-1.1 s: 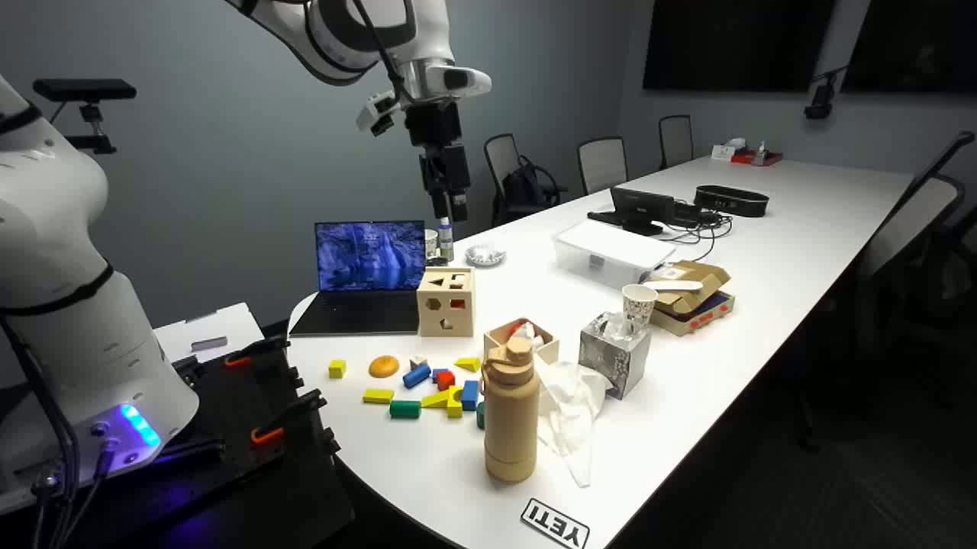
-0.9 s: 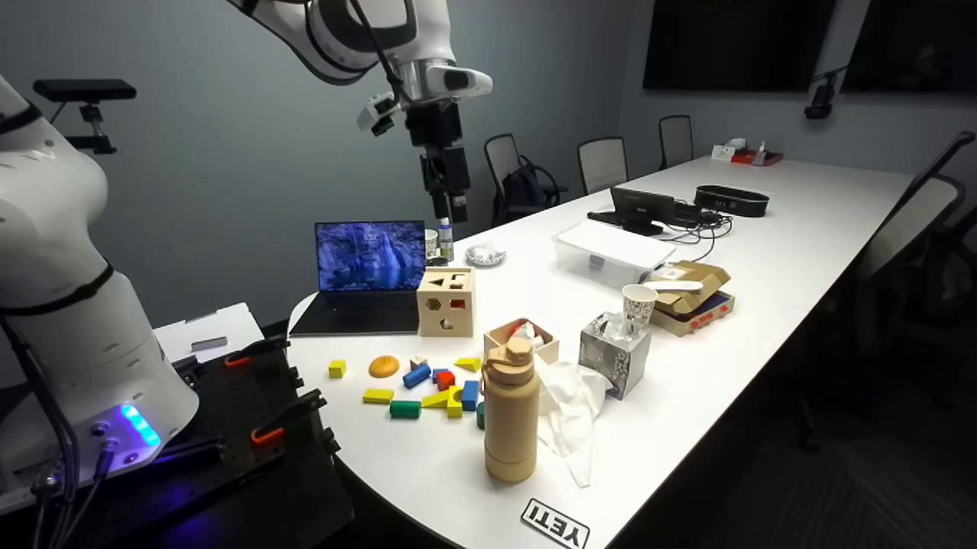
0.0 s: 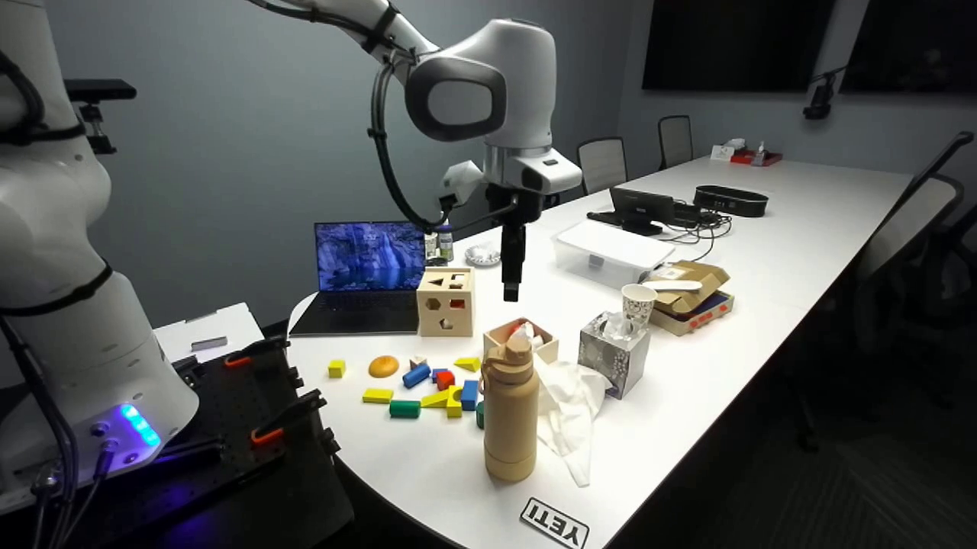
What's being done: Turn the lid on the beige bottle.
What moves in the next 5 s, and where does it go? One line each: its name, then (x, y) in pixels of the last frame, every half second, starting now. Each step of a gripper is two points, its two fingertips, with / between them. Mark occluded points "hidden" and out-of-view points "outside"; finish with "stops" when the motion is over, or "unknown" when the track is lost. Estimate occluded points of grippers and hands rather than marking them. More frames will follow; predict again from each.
gripper: (511, 297)/(511, 269) (528, 333)/(535, 300) (518, 355)/(530, 321) (517, 359)/(526, 338) (517, 361)/(526, 344) (512, 360)/(525, 345) (508, 358)/(526, 345) (503, 356)/(524, 347) (498, 353)/(520, 345) (492, 352)/(523, 343) (485, 335)/(532, 321)

